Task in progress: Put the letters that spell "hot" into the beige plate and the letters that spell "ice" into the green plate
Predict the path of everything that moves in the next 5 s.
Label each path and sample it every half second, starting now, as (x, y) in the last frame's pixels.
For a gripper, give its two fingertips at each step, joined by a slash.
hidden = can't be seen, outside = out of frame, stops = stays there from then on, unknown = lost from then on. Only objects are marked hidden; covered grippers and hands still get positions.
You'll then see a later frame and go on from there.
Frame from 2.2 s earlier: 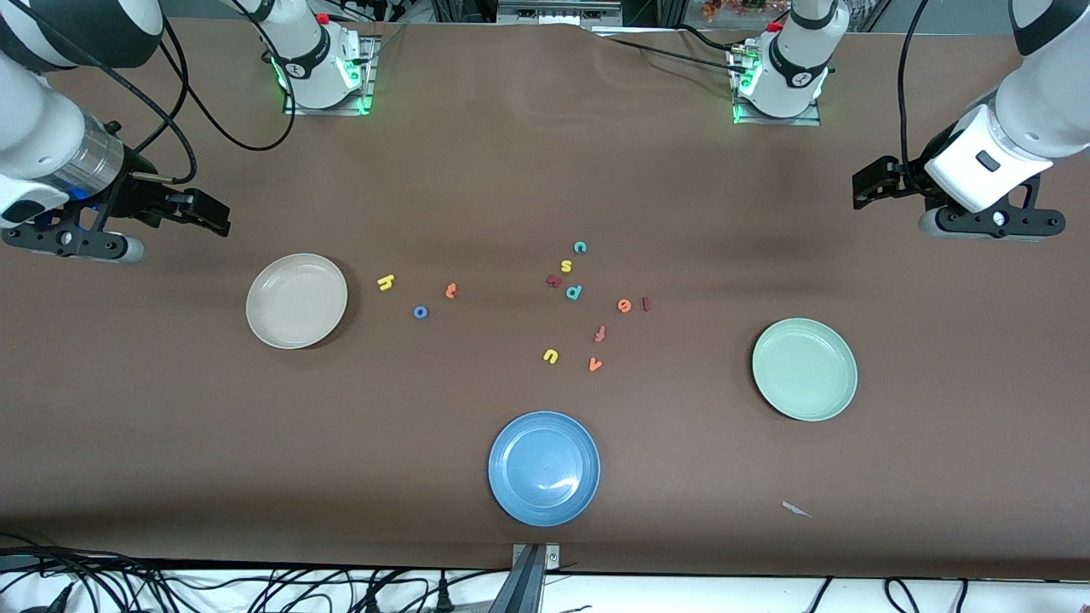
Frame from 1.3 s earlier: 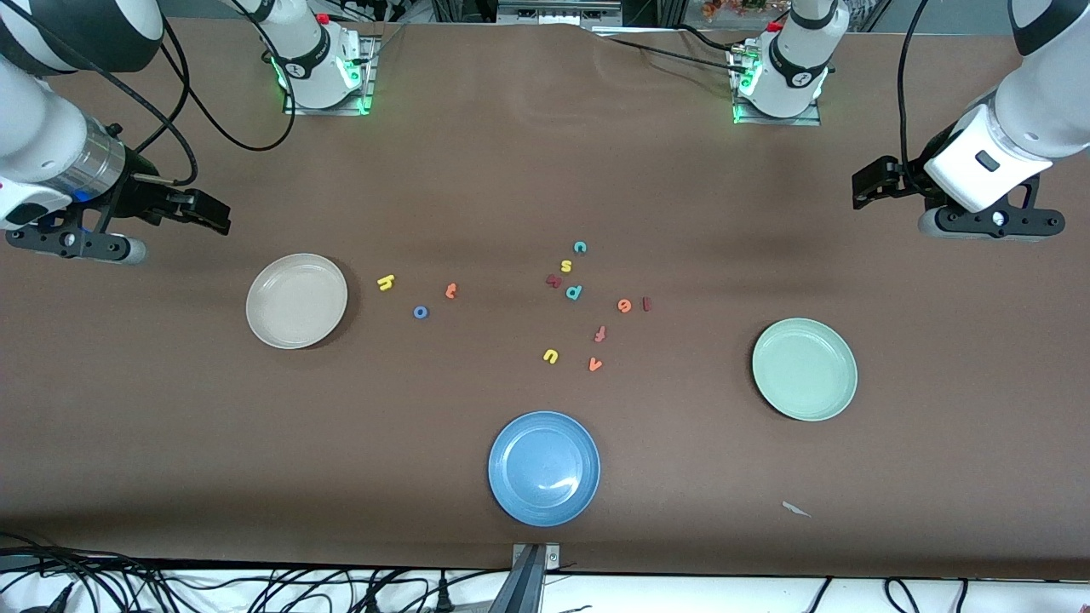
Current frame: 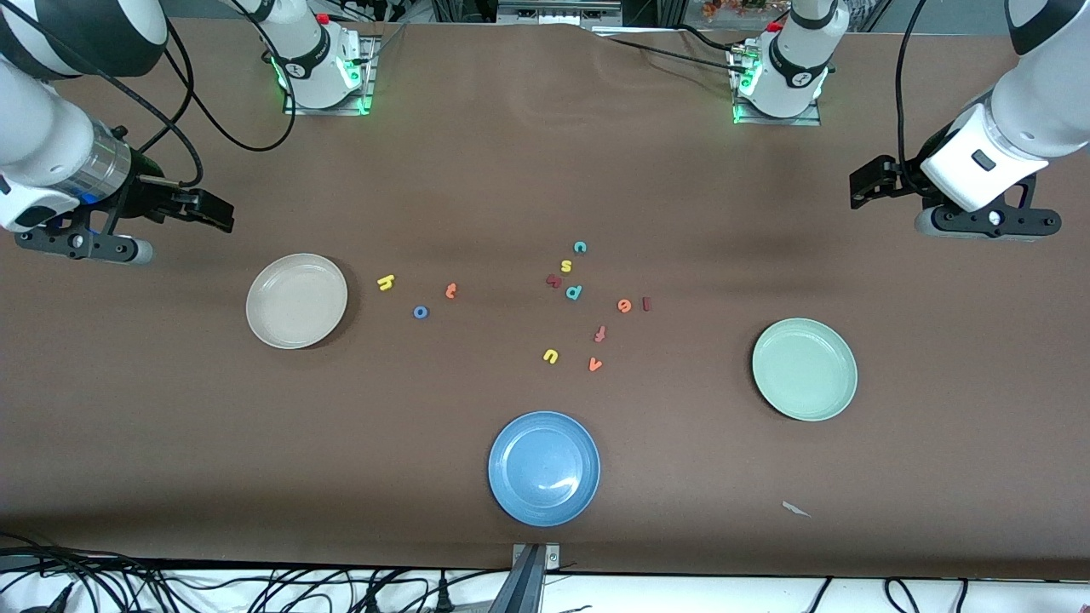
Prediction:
robot's left gripper: (854, 201)/(920, 205) (849, 200)/(915, 205) (832, 203)/(898, 209) (769, 212)/(830, 225) (706, 272)/(760, 287) (645, 304)/(695, 315) (619, 309)/(667, 321) (613, 304)/(660, 318) (605, 291)/(649, 309) (609, 290)/(647, 316) (615, 293)/(637, 311)
robot's right gripper: (168, 218)/(230, 227) (183, 221)/(244, 230) (196, 221)/(256, 233) (249, 235)/(299, 260) (326, 254)/(357, 289) (357, 251)/(379, 279) (375, 259)/(394, 283) (380, 268)/(394, 286) (382, 271)/(396, 291) stops

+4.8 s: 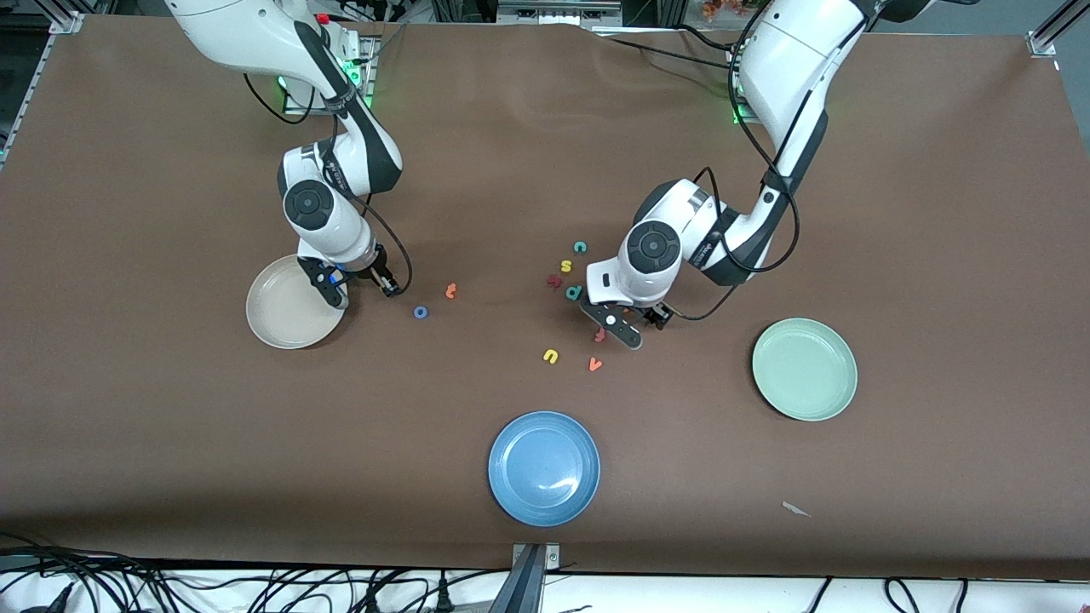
orange letter e: hidden (623, 305) (623, 305) hidden hidden hidden hidden (790, 354) stops
robot's left gripper: (615, 293)/(647, 319) (612, 292)/(633, 310) (614, 295)/(635, 314) (618, 303)/(627, 312) (656, 320)/(667, 329) (755, 343)/(768, 350) (782, 348)/(802, 356) (735, 334)/(780, 351) (651, 300)/(685, 306) (636, 297)/(660, 300) (636, 298)/(657, 300)
robot's right gripper: (383, 273)/(396, 289) (387, 278)/(393, 287) (385, 277)/(392, 285) (320, 277)/(330, 286) (272, 281)/(282, 288) (273, 285)/(283, 291) (261, 276)/(298, 296) (335, 279)/(373, 302) (392, 302)/(433, 310) (402, 313)/(441, 314) (410, 317)/(434, 318)

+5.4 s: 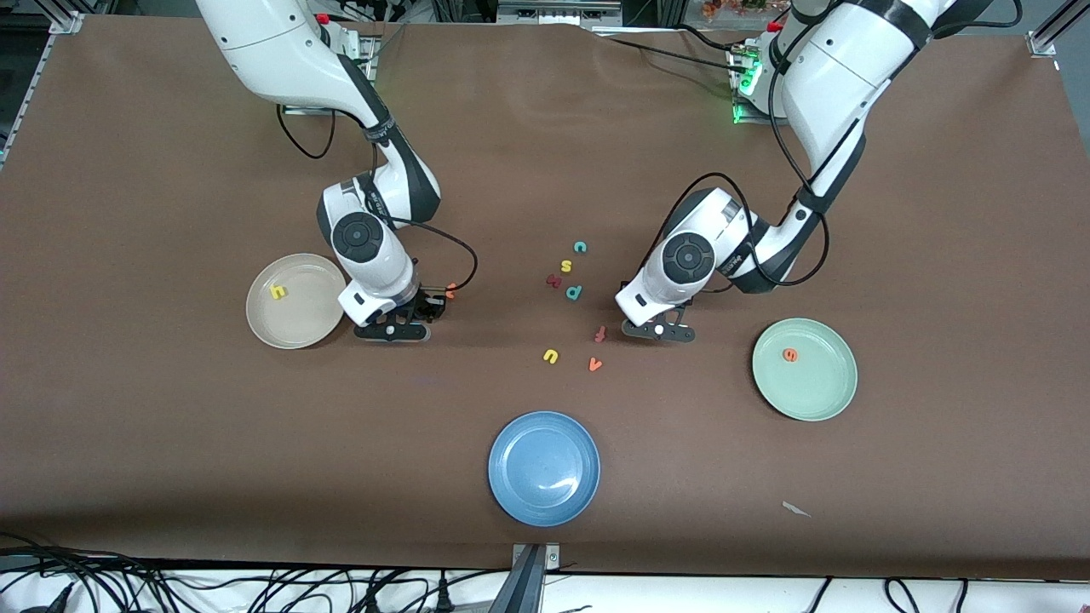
robot's left gripper: (640, 299)/(655, 301) (646, 303)/(651, 304) (724, 329)/(729, 330) (785, 350)/(790, 351) (770, 357)/(779, 359) (746, 354)/(788, 366) (676, 306)/(722, 322) (600, 249)/(644, 263) (558, 220)/(597, 231) (568, 235)/(601, 245) (567, 242)/(595, 250)
robot's right gripper: (413, 318)/(431, 318) (414, 318)/(427, 319) (379, 318)/(392, 319) (282, 306)/(296, 307) (276, 296)/(289, 296) (285, 296)/(304, 297) (330, 288)/(372, 297) (404, 280)/(442, 295) (426, 281)/(460, 294) (432, 281)/(460, 291) (441, 286)/(454, 290)

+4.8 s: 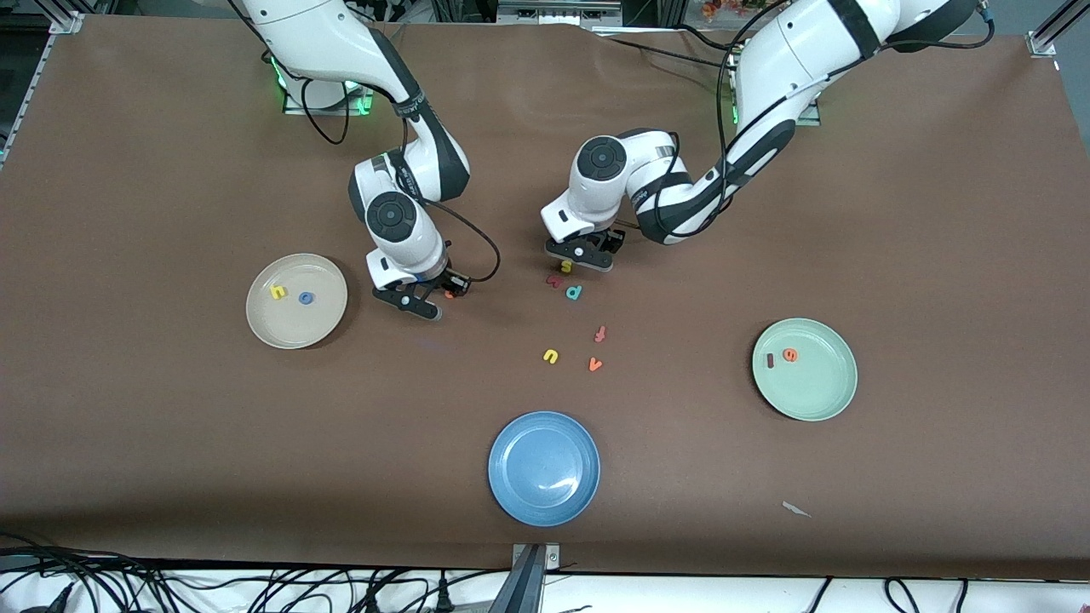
orange letter t: (451, 291) (436, 293) (422, 295) hidden hidden (317, 278) stops
robot's left gripper: (568, 242)/(598, 250) (572, 244)/(590, 250) (580, 248)/(592, 251) (607, 273)/(620, 276) (669, 314)/(683, 317) (770, 358)/(784, 363) (797, 379)/(811, 384) (786, 382)/(820, 396) (795, 380)/(846, 398) (820, 362)/(879, 376) (838, 315)/(903, 329)
robot's right gripper: (438, 284)/(457, 291) (444, 287)/(452, 290) (417, 287)/(425, 290) (330, 277)/(339, 280) (312, 271)/(321, 274) (306, 266)/(328, 274) (283, 265)/(326, 280) (216, 263)/(268, 274) (188, 258)/(246, 268) (172, 265)/(230, 276) (143, 272)/(204, 281)

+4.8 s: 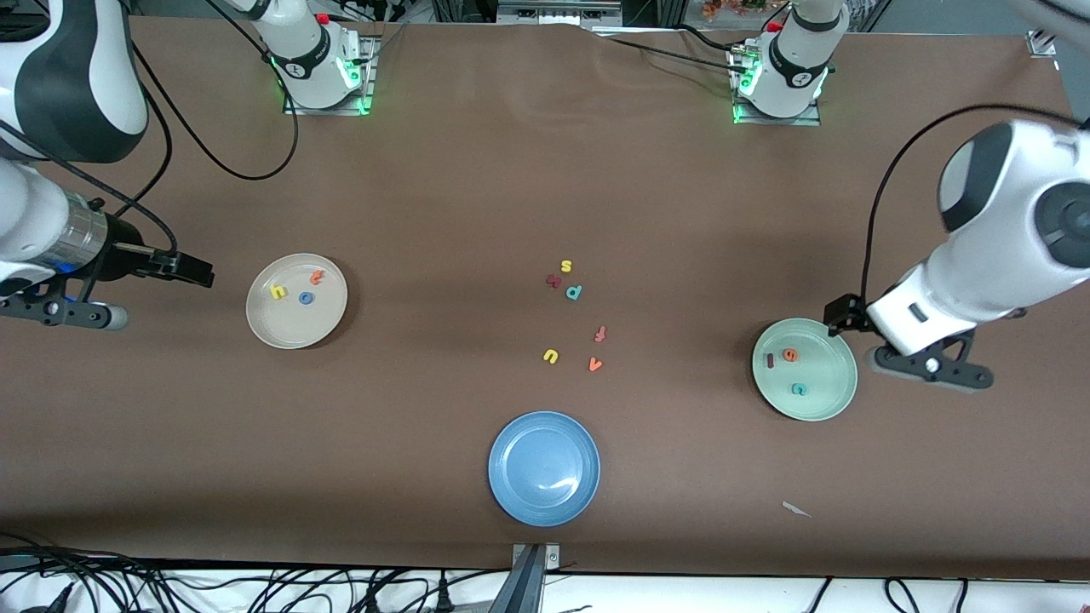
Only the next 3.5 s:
robot's left gripper: (832, 329)/(894, 343) (851, 285)/(919, 300) (888, 239)/(959, 248) (865, 198)/(936, 210) (866, 212)/(934, 222) (879, 218)/(947, 227) stops
robot's right gripper: (151, 272)/(211, 281) (146, 274)/(208, 282) (143, 275)/(205, 283) (114, 278)/(174, 290) (107, 280)/(169, 291) stops

